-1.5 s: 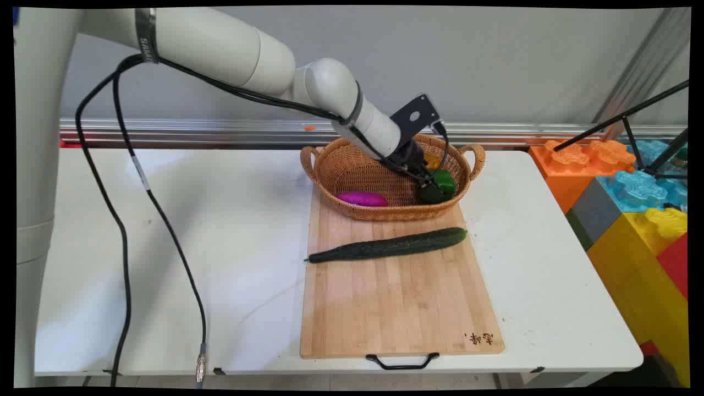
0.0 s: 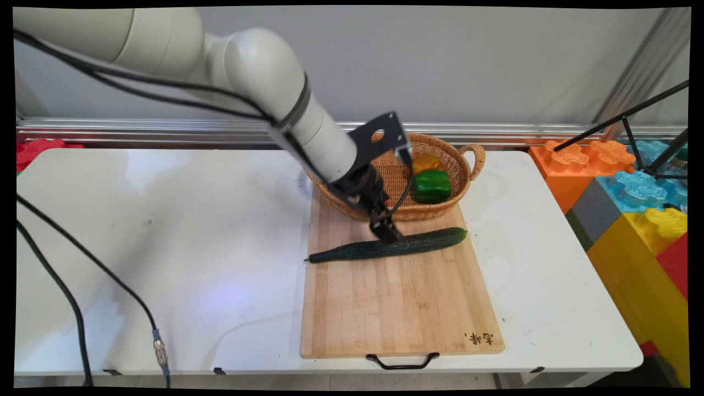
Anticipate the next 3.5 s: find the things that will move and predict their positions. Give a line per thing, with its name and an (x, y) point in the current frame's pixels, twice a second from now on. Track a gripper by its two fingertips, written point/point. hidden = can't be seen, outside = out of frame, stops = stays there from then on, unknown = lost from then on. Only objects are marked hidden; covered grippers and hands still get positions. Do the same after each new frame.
dark green cucumber: (388, 245) (388, 245) (389, 246) (389, 247) (418, 231) (427, 208) (418, 182) (410, 156)
robot gripper: (396, 242)/(393, 221) (374, 270)/(372, 246) (367, 276)/(365, 252) (365, 268)/(362, 248) (388, 248)/(385, 231) (398, 223)/(395, 207) (394, 197)/(391, 182) (391, 170)/(386, 157)

